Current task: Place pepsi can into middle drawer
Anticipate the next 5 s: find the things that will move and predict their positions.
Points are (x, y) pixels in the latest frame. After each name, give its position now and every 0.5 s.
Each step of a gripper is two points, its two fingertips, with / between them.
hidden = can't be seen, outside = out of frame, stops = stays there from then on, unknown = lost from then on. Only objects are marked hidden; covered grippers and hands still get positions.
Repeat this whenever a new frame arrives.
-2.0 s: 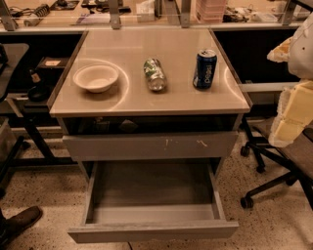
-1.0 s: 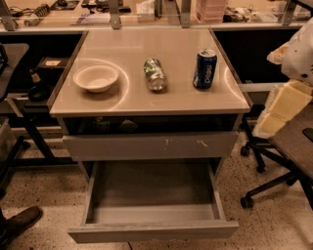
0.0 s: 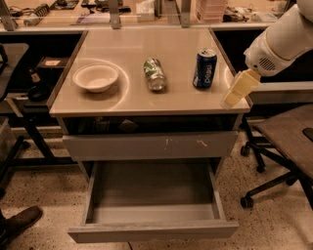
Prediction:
robot gripper with yellow fingers: (225, 105)/(246, 54) (220, 103)/(243, 55) (207, 95)/(236, 57) (205, 92)/(235, 56) (196, 86)/(227, 54) (193, 82)/(222, 53) (189, 80)/(218, 52) (191, 78)/(214, 56) (192, 75)/(205, 61) (191, 76)/(204, 62) (194, 76)/(208, 62)

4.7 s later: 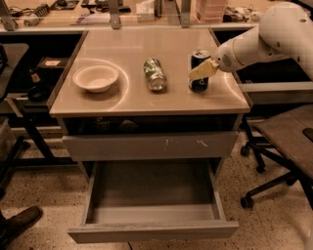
blue pepsi can: (200, 71) (206, 71) (215, 75) (218, 81) (225, 92) (233, 105) (237, 117) (234, 131) (228, 145) (223, 154) (213, 162)
robot gripper with yellow fingers: (191, 76)/(204, 62) (196, 76)/(209, 62) (203, 81)/(217, 66) (207, 88)/(220, 73) (213, 98)/(226, 84) (219, 110)/(232, 96) (224, 122)/(236, 108) (220, 135)/(232, 122) (214, 148)/(226, 136) (209, 156)/(221, 145) (201, 164)/(213, 153)

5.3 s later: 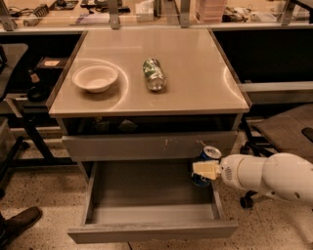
blue pepsi can: (206, 166) (200, 172) (197, 176) (191, 183) (185, 190) (181, 191) (179, 191) (174, 196) (171, 198) (169, 198) (170, 194)
robot gripper with yellow fingers: (194, 168)/(206, 158) (188, 173)/(201, 163) (185, 177)/(199, 167) (180, 184)/(194, 175) (175, 191)/(189, 183) (171, 190)/(185, 184) (170, 190)/(184, 184) (164, 195)/(179, 190) (161, 197)/(177, 192) (159, 197)/(176, 192) (159, 193)/(177, 189)

